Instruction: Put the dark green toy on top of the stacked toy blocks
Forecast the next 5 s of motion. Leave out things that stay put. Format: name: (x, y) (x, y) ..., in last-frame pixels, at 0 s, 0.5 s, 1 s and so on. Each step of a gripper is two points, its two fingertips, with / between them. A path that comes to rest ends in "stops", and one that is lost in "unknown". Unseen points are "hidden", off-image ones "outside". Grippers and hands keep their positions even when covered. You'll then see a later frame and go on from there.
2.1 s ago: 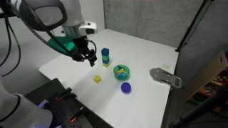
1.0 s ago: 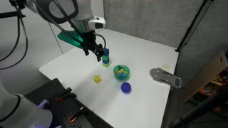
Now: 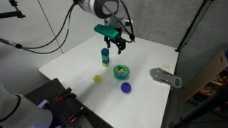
gripper: (119, 54)/(109, 48) (120, 60)/(111, 55) (124, 62)/(115, 59) (129, 61)/(119, 60) (129, 61)/(119, 60) (127, 63)/(118, 62) (126, 64)/(117, 65) (125, 67)/(116, 67) (125, 67)/(116, 68) (125, 68)/(117, 69) (123, 69)/(119, 70)

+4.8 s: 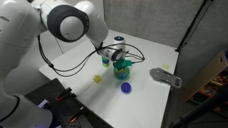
dark green toy: (120, 68) (121, 68) (123, 65) (124, 60) (126, 54) (122, 45) (116, 43) (112, 44) (109, 45) (106, 46) (106, 46)
yellow toy: (121, 71) (122, 71) (123, 70) (123, 70) (123, 71) (124, 74) (124, 76) stops
light blue toy: (122, 75) (122, 75) (122, 74) (122, 73) (122, 74) (121, 77) (120, 79) stops
gripper: (124, 69)/(118, 70) (124, 69)/(120, 69) (126, 66)/(124, 66) (127, 63)/(127, 63) (129, 56)/(128, 56) (125, 46)/(125, 46) (118, 44)/(118, 44) (113, 45)/(113, 45) (111, 46)/(110, 46) (109, 47)/(108, 47) (108, 46)/(108, 46)

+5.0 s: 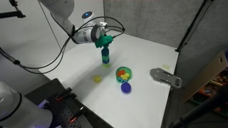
gripper: (108, 46)/(108, 46) (108, 47)/(108, 48) (108, 48)/(108, 48) (108, 48)/(108, 48) (109, 46)/(105, 48) (111, 44)/(103, 48) (111, 40)/(102, 43) (112, 40)/(103, 40) (115, 39)/(104, 37) (112, 37)/(101, 33) (109, 32)/(97, 28)

